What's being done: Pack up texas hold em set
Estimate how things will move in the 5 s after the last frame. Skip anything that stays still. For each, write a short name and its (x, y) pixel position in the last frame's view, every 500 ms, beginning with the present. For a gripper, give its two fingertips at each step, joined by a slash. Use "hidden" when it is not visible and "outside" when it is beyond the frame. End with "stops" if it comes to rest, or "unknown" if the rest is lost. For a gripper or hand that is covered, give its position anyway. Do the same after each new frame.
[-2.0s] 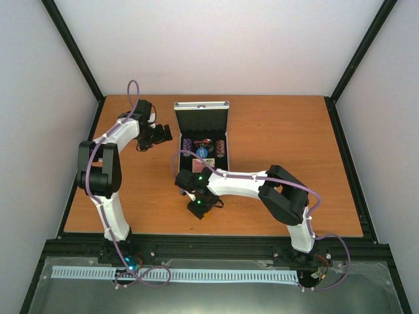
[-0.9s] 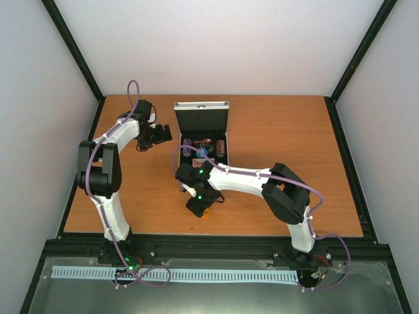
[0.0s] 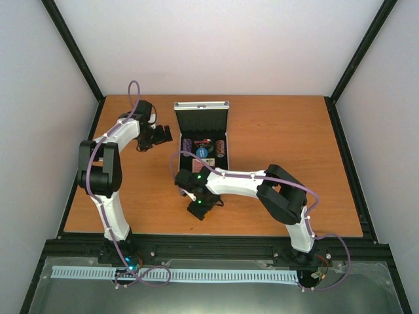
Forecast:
orange round poker button: hidden hidden hidden (210, 171) hidden (210, 147) stops
robot's left gripper: (153, 147)/(173, 140) (153, 148)/(173, 141) (153, 148)/(173, 141) (153, 148)/(173, 141) (153, 148)/(173, 141) (154, 148)/(173, 141) (154, 148)/(173, 141) (154, 145)/(174, 138) (153, 142)/(173, 135) (151, 140)/(171, 133) (135, 129)/(157, 120)
robot's right gripper: (199, 217)/(210, 204) (202, 215)/(209, 206) (205, 213)/(212, 204) (204, 192)/(212, 184) (204, 158)/(213, 152) (207, 145)/(215, 140) (201, 146)/(218, 137) (214, 153)/(232, 143) (220, 103)/(245, 98) (214, 99)/(237, 97) (219, 111)/(241, 110)

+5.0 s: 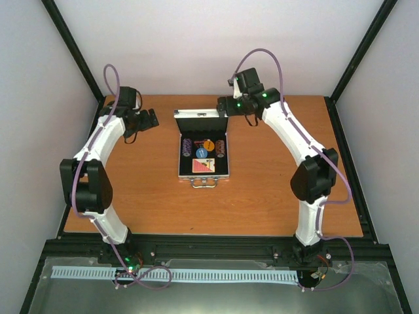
silver aluminium poker case: (203, 145) (203, 153) stops
robot's left gripper: (136, 130)/(157, 122) (136, 125)/(157, 116) (139, 124)/(159, 115) (167, 139)/(188, 132) (174, 148)/(196, 145) (177, 146)/(198, 145) (174, 152)/(195, 152) stops
robot's right gripper: (218, 109)/(240, 108) (226, 127)/(248, 127) (227, 140)/(248, 138) (217, 170)/(236, 166) (208, 195)/(223, 191) (202, 188)/(216, 188) (195, 183)/(208, 185) (191, 191)/(204, 193) (195, 189)/(206, 192) (196, 188)/(205, 190) (199, 185)/(208, 188)

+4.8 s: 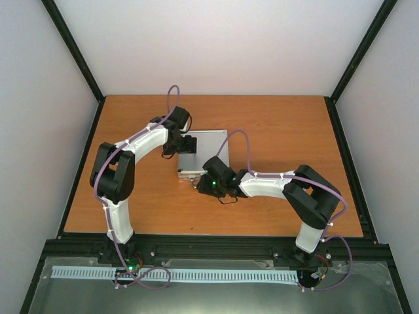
robot's right gripper: (198, 186)/(206, 189) (202, 185)/(208, 187) (203, 186)/(206, 187) (206, 184)/(207, 184) (206, 179)/(206, 179) (201, 180)/(210, 183) (197, 181)/(208, 183) (195, 180)/(206, 183) (191, 180)/(202, 183) (194, 178)/(203, 182) (194, 177)/(203, 181)

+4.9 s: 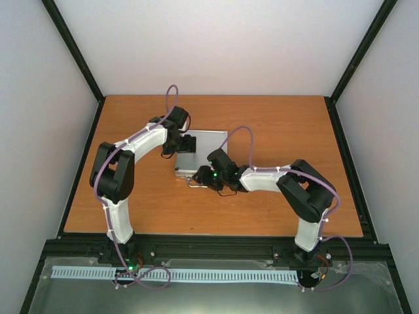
robot's right gripper: (194, 177)/(203, 182) (194, 176)/(204, 181) (195, 172)/(204, 177) (193, 177)/(203, 182) (194, 182)/(209, 190) (189, 180)/(202, 189) (188, 179)/(201, 189) (189, 175)/(202, 184) (189, 167)/(201, 175) (189, 166)/(202, 174) (184, 173)/(193, 176)

